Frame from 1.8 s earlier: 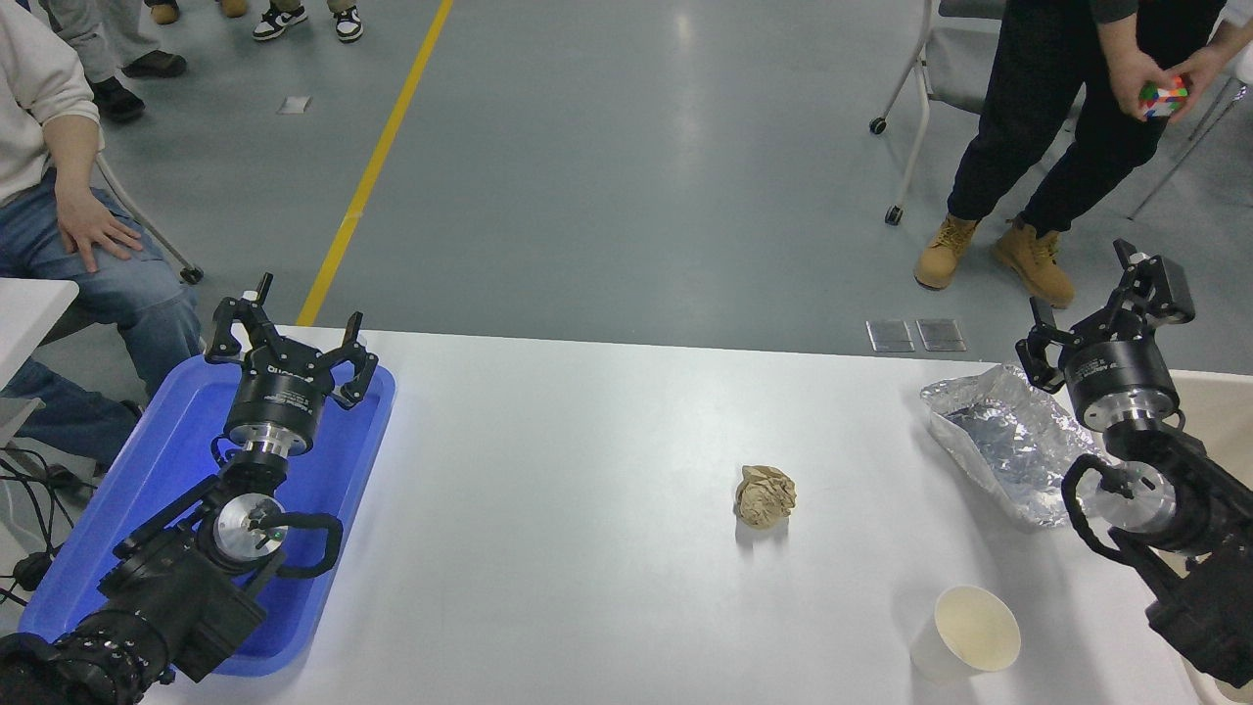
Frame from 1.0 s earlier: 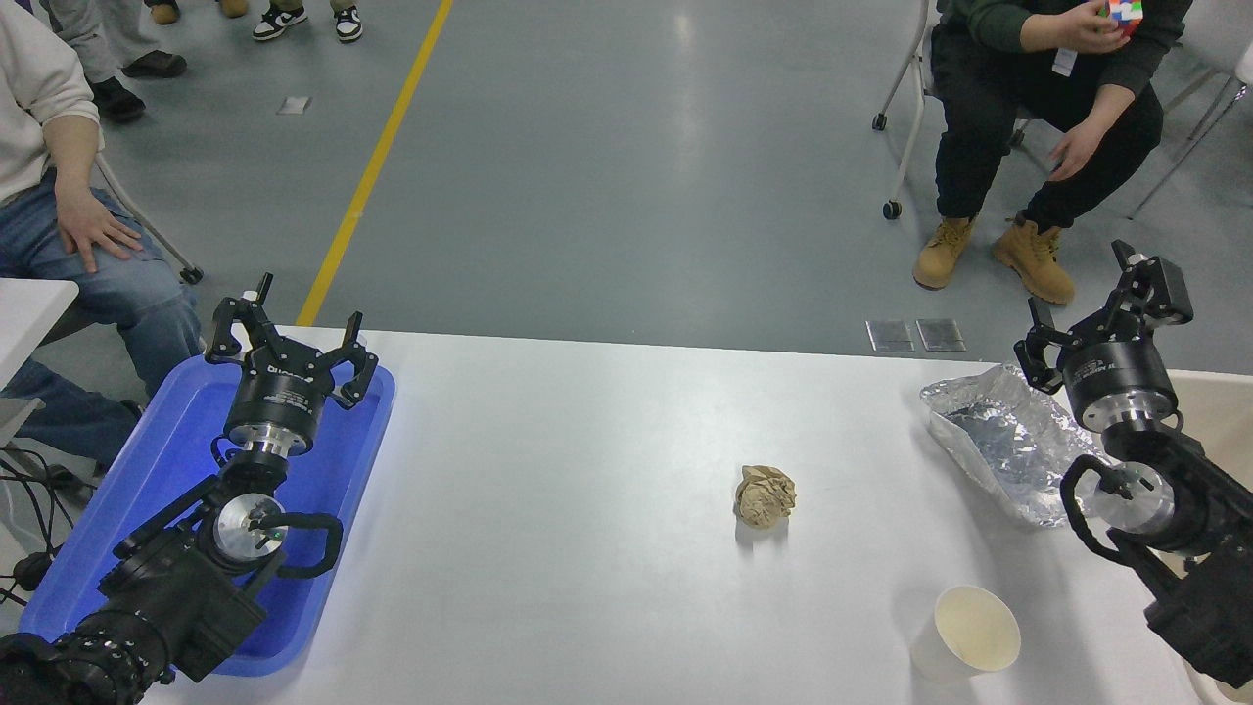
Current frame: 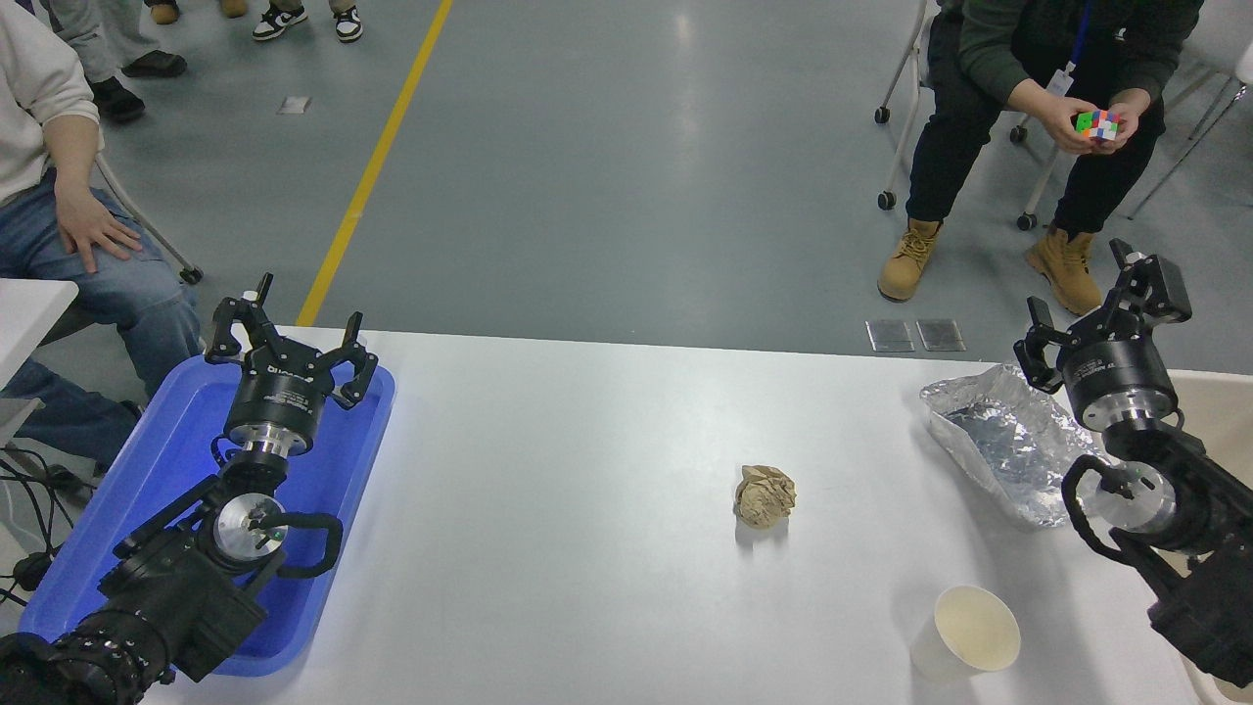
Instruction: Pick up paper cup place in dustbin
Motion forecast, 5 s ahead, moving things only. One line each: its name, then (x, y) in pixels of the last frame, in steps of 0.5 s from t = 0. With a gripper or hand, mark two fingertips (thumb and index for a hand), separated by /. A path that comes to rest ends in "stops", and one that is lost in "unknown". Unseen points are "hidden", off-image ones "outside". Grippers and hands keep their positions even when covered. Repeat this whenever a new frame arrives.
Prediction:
left hand of person in green: (1094, 110)/(1089, 143) (1092, 119)/(1084, 153) (1092, 123)/(1085, 155) (1090, 125)/(1087, 156) (1089, 131)/(1085, 160) (1090, 138)/(1085, 163) (1099, 132)/(1094, 157) (1095, 130)/(1087, 160) stops
hand of person in white: (69, 249)/(92, 272) (69, 249)/(92, 272) (69, 249)/(92, 272) (69, 249)/(92, 272) (69, 249)/(92, 272) (69, 249)/(92, 272) (69, 249)/(92, 272) (66, 243)/(90, 265) (30, 209)/(40, 233) outside outside
robot's right gripper: (1110, 244)/(1034, 298) (1110, 234)/(1040, 292) (1096, 227)/(1078, 298) (1135, 277)/(1195, 325) (1148, 360)/(1240, 395) (1153, 441)/outside (1105, 474)/(1214, 507) (1075, 526)/(1179, 547) (1023, 599)/(1116, 612) (990, 642)/(1074, 651) (997, 648)/(1045, 652)

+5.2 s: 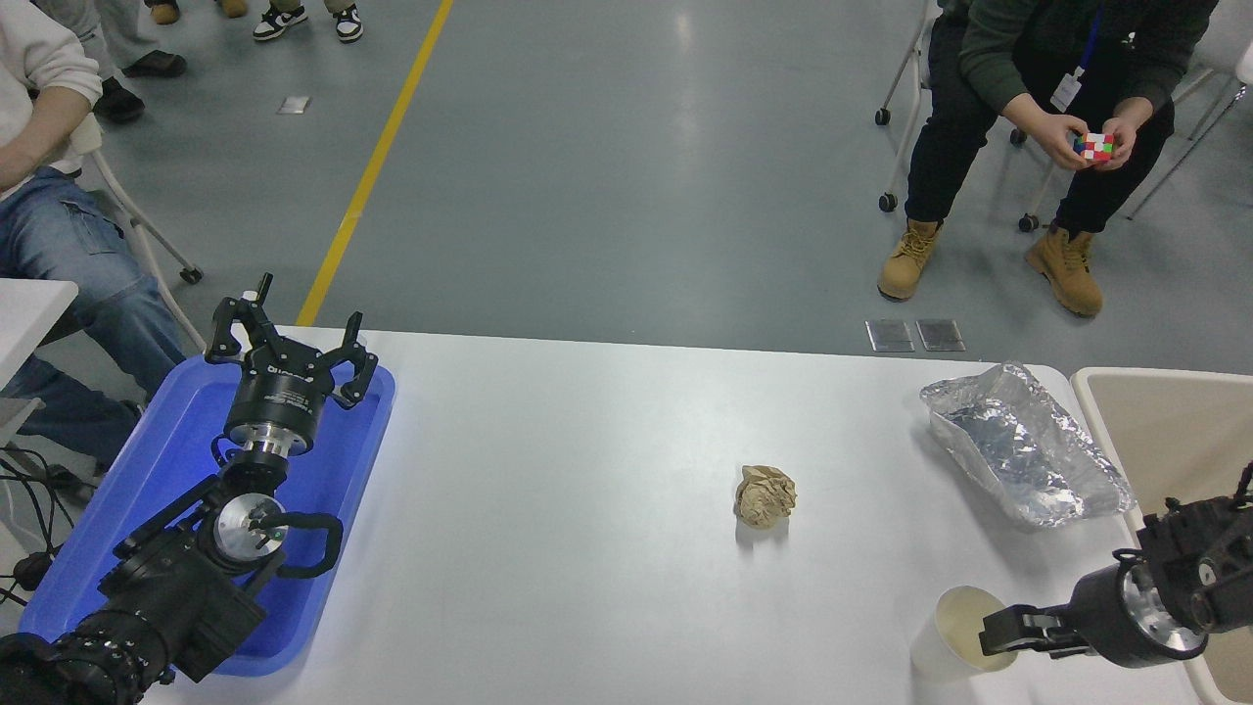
white paper cup: (965, 634) (981, 627) (960, 528) (971, 410) (1003, 331) (1058, 291) (1165, 250) (1245, 286) hidden hidden hidden
robot's right gripper: (1013, 649)/(1021, 650) (1010, 633)/(1010, 633) (984, 541)/(984, 541) (1000, 399)/(1000, 399) (1050, 329)/(1050, 329) (1076, 303)/(1076, 303) (1206, 260)/(1206, 260) outside outside outside outside

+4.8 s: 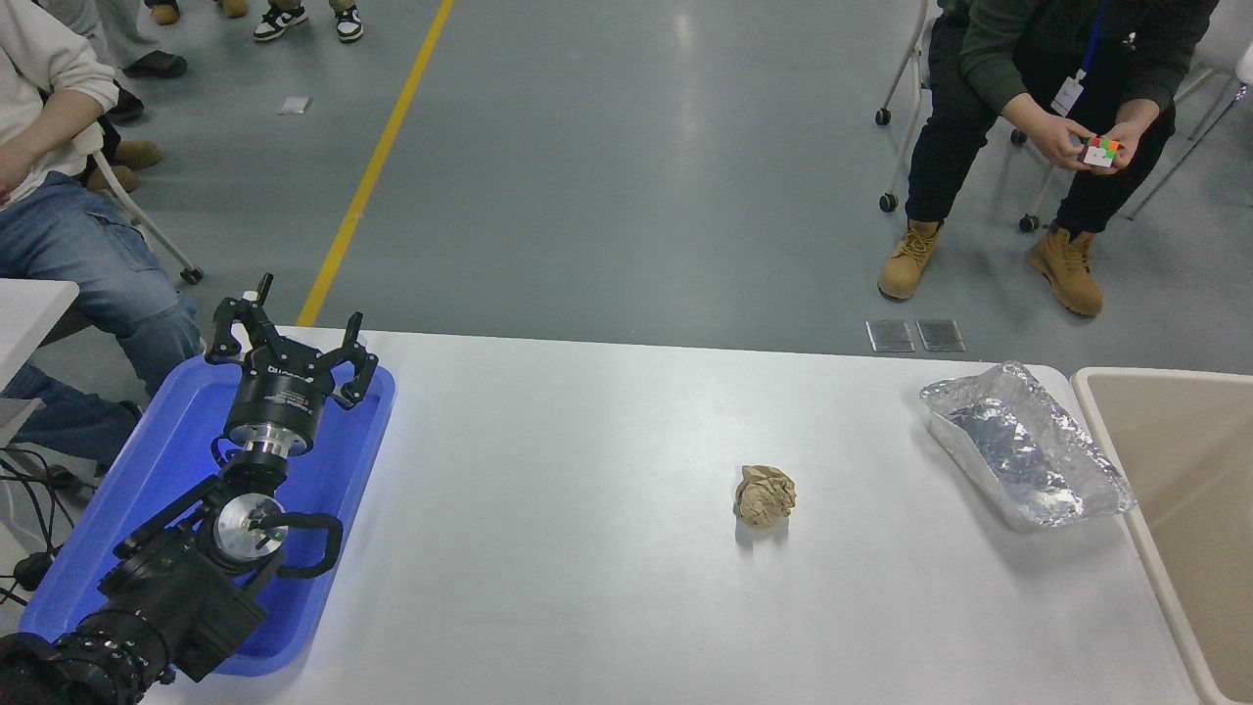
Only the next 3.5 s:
robot's right gripper: outside outside outside outside outside (1056, 134)/(1134, 174) (981, 298)/(1069, 324) (960, 409)/(1060, 423)

